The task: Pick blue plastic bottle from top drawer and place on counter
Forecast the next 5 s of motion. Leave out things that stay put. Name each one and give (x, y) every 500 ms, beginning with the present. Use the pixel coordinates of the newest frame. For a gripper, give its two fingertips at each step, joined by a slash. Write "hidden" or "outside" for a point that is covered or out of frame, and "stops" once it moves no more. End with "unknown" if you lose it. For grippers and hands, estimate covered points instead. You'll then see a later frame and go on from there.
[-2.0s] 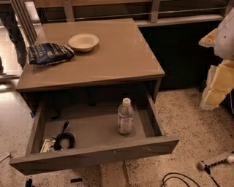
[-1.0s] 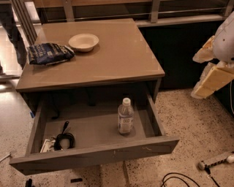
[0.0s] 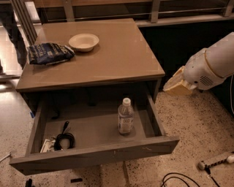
gripper with yellow fingers: (165, 91)/(165, 87) (154, 99)/(153, 96) (141, 107)/(141, 104) (141, 109)/(141, 106) (140, 114)/(140, 111) (138, 122)/(140, 108) (136, 134)/(143, 98) (130, 132)/(136, 98) (125, 129)/(130, 96) (121, 125)/(124, 97) (121, 120)/(122, 100)

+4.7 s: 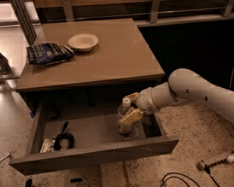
clear plastic bottle: (125, 117) (125, 117) (124, 113) (122, 100) (118, 72) (116, 64) (115, 57) (114, 52) (115, 49) (116, 47) (116, 48)
gripper with yellow fingers: (121, 122)/(123, 98) (120, 119)/(122, 102) (118, 115)/(120, 99) (114, 103)/(117, 85) (109, 73)/(112, 55) (108, 65)/(111, 48) (106, 57)/(110, 41) (106, 51)/(110, 35) (107, 48)/(111, 34) (108, 45)/(111, 33) (108, 45)/(111, 33)

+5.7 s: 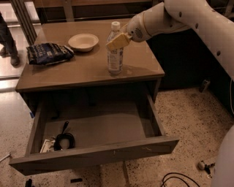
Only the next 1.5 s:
gripper with yellow fingers: (107, 46)/(111, 35) (108, 46)/(111, 35) (107, 49)/(113, 33) (107, 52)/(115, 31)

